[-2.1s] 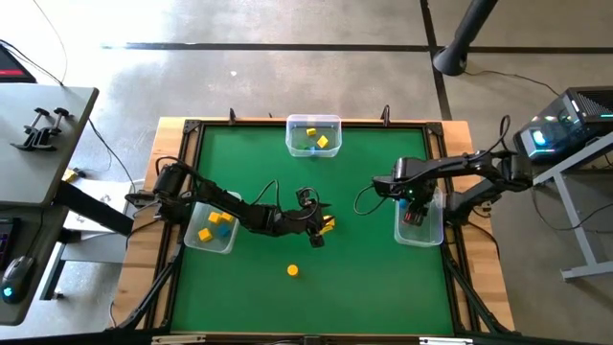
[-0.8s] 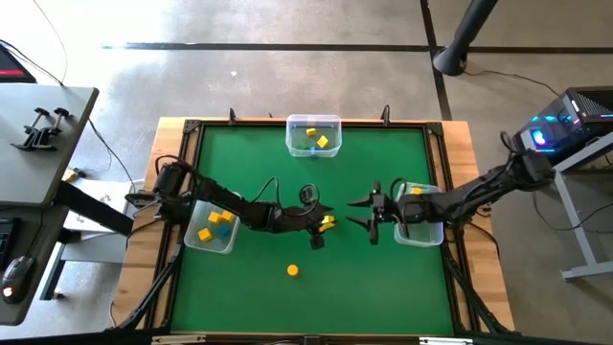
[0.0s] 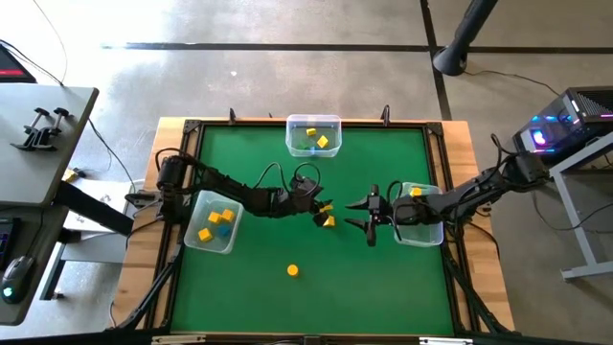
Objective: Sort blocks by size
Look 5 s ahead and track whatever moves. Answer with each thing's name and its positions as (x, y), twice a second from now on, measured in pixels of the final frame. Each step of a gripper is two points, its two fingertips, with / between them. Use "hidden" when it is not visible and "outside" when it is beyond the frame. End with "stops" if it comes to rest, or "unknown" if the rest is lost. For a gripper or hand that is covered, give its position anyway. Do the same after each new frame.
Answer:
green block: hidden hidden (315, 204) (315, 204) (315, 204) (313, 203) hidden hidden hidden (216, 202) (216, 202)
robot's left gripper: (324, 189)/(332, 200) (317, 191)/(326, 202) (312, 197)/(322, 206) (312, 198)/(321, 208) (314, 200)/(321, 207) (318, 203)/(321, 208) (264, 225)/(266, 231) (220, 207)/(226, 211) (210, 203)/(221, 207) (210, 202)/(223, 206) (253, 199)/(265, 210)

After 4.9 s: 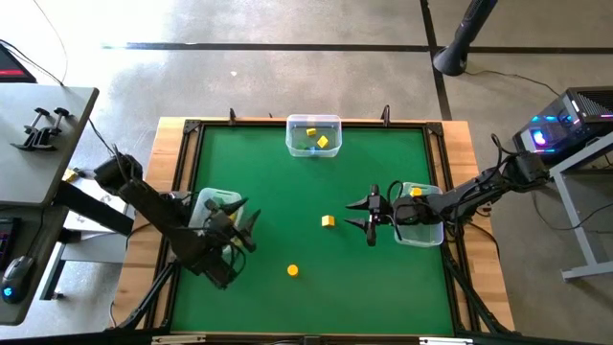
yellow triangular block: (328, 221) (328, 221) (328, 221) (328, 221) (328, 221) (328, 221) (329, 218) (311, 153) (308, 138) stops
robot's left gripper: (249, 198)/(260, 209) (284, 216)/(291, 229) (323, 218)/(326, 232) (329, 209)/(332, 222) (327, 211)/(329, 224) (314, 208)/(317, 222) (302, 213)/(306, 226) (287, 210)/(292, 223) stops
robot's right gripper: (344, 220)/(346, 209) (344, 220)/(345, 208) (344, 220)/(346, 209) (346, 225)/(346, 214) (338, 228)/(339, 217) (327, 229)/(328, 214) (326, 222)/(326, 214) (306, 153)/(308, 147) (307, 140)/(309, 135) (306, 140)/(309, 133) (302, 130)/(305, 124)

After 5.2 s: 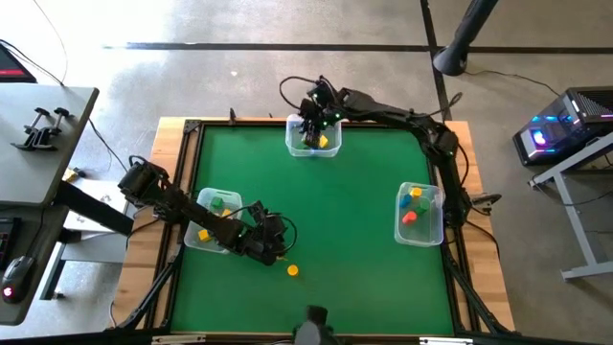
yellow cylinder: (292, 270) (292, 270) (292, 270) (293, 272) (293, 273) (293, 273) (293, 274) (297, 272) (303, 261) (309, 249) (319, 231)
robot's left gripper: (282, 215)/(288, 227) (270, 224)/(277, 235) (280, 229)/(284, 241) (282, 239)/(281, 252) (278, 258)/(275, 273) (286, 265)/(284, 282) (295, 266)/(296, 285) (300, 272)/(300, 285) (298, 272)/(299, 283) (308, 254)/(309, 262) (318, 228)/(318, 236)
robot's right gripper: (300, 134)/(301, 129) (312, 175)/(312, 173) (338, 204)/(338, 202) (342, 213)/(342, 211) (342, 213)/(342, 211) (341, 211)/(342, 209) (341, 211)/(342, 209) (341, 211)/(342, 210) (342, 213)/(342, 212) (342, 223)/(342, 221) (337, 234)/(335, 227)

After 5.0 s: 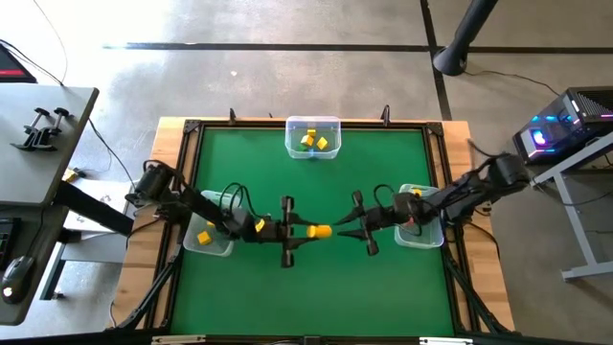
yellow cylinder: (319, 231) (319, 239) (318, 240) (317, 238) (337, 223) (370, 206) hidden hidden hidden hidden hidden
robot's left gripper: (318, 228)/(318, 236) (317, 234)/(318, 243) (316, 236)/(317, 245) (316, 236)/(317, 245) (311, 215)/(317, 229) stops
robot's right gripper: (337, 234)/(335, 227) (326, 253)/(322, 239) (327, 247)/(323, 232) (327, 248)/(324, 238) (332, 231)/(332, 222) (403, 204)/(406, 197) (420, 225)/(423, 217) (435, 231)/(439, 224) (428, 227)/(432, 220) (428, 227)/(432, 220) (419, 231)/(424, 221)

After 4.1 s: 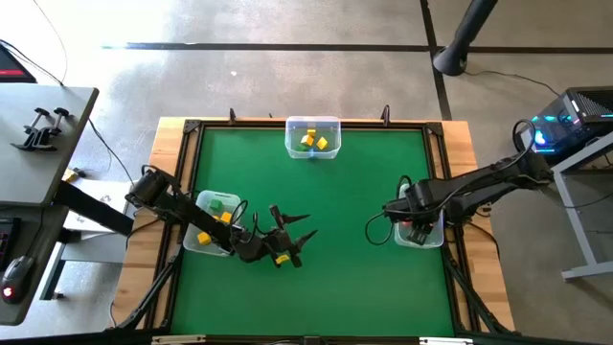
robot's left gripper: (311, 216)/(317, 230) (311, 216)/(317, 230) (311, 216)/(317, 230) (311, 215)/(317, 229) (312, 213)/(318, 227) (327, 201)/(330, 216) (308, 173)/(312, 186) (279, 167)/(284, 178) (257, 168)/(261, 180) (242, 166)/(246, 177) (236, 174)/(239, 186)
robot's right gripper: (428, 227)/(432, 220) (428, 227)/(432, 220) (419, 232)/(423, 221) (422, 230)/(426, 219) (397, 214)/(401, 202) (351, 229)/(352, 216) (375, 208)/(375, 195) (385, 213)/(384, 200) (392, 204)/(390, 193) (393, 209)/(390, 199) (395, 213)/(391, 203)

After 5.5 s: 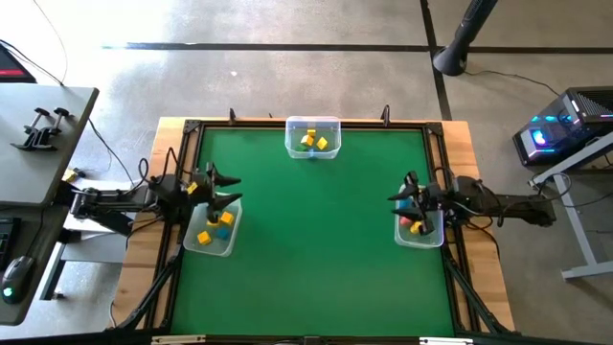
robot's left gripper: (241, 182)/(242, 194) (241, 179)/(243, 192) (241, 178)/(243, 191) (244, 194)/(243, 208) (247, 196)/(245, 210) (247, 196)/(245, 210) (241, 191)/(240, 205) stops

